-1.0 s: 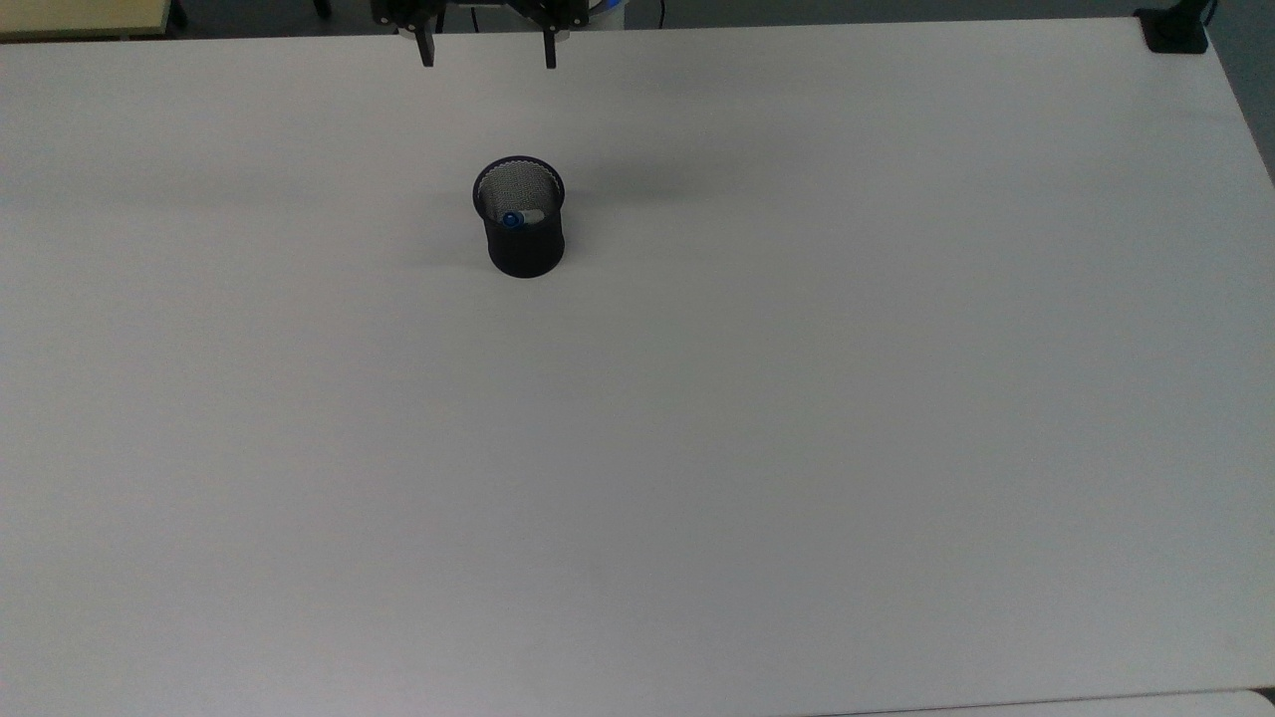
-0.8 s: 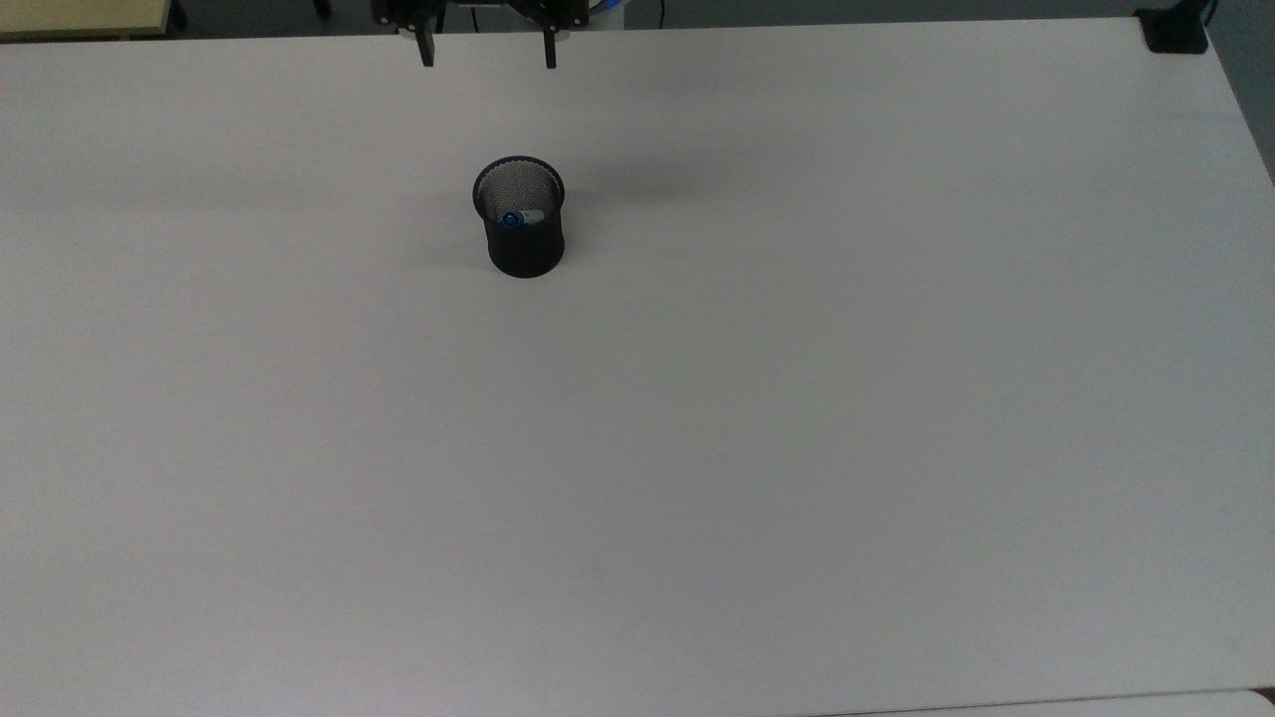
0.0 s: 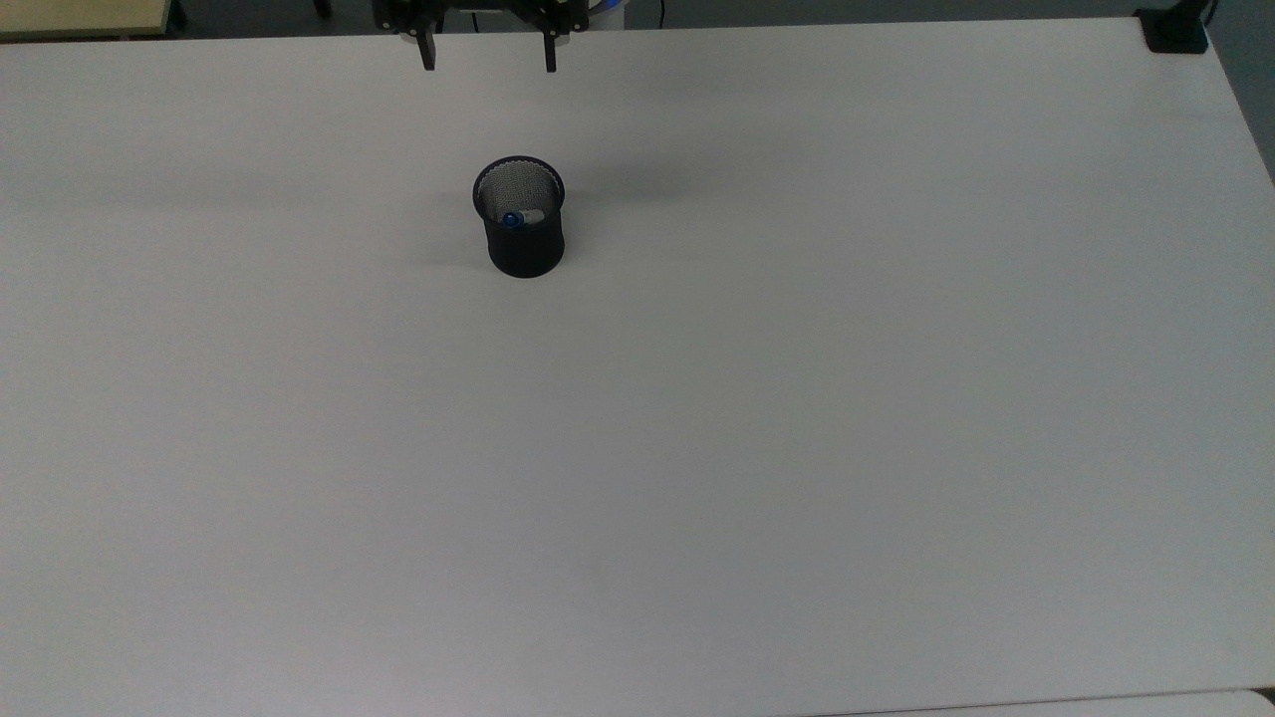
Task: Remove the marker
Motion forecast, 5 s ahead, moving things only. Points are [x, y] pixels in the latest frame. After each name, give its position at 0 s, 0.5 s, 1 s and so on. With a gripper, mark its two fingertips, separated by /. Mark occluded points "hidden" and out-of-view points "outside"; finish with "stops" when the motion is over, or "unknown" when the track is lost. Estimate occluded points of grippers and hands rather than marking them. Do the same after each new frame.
white marker with blue cap: [518, 227] [518, 227] [518, 227] [516, 227] [507, 223] [499, 199] [520, 156] [642, 170] [674, 206] [674, 234] [673, 237]
gripper: [436, 61]/[546, 62] [440, 129]/[541, 131] [462, 189]/[541, 190] [485, 225]/[531, 225] [499, 228]/[517, 228] [479, 197]/[499, 198] [508, 155]/[530, 155] [645, 175]/[664, 173] [674, 219]/[692, 216] [669, 246]/[712, 241] [615, 240]/[704, 240]

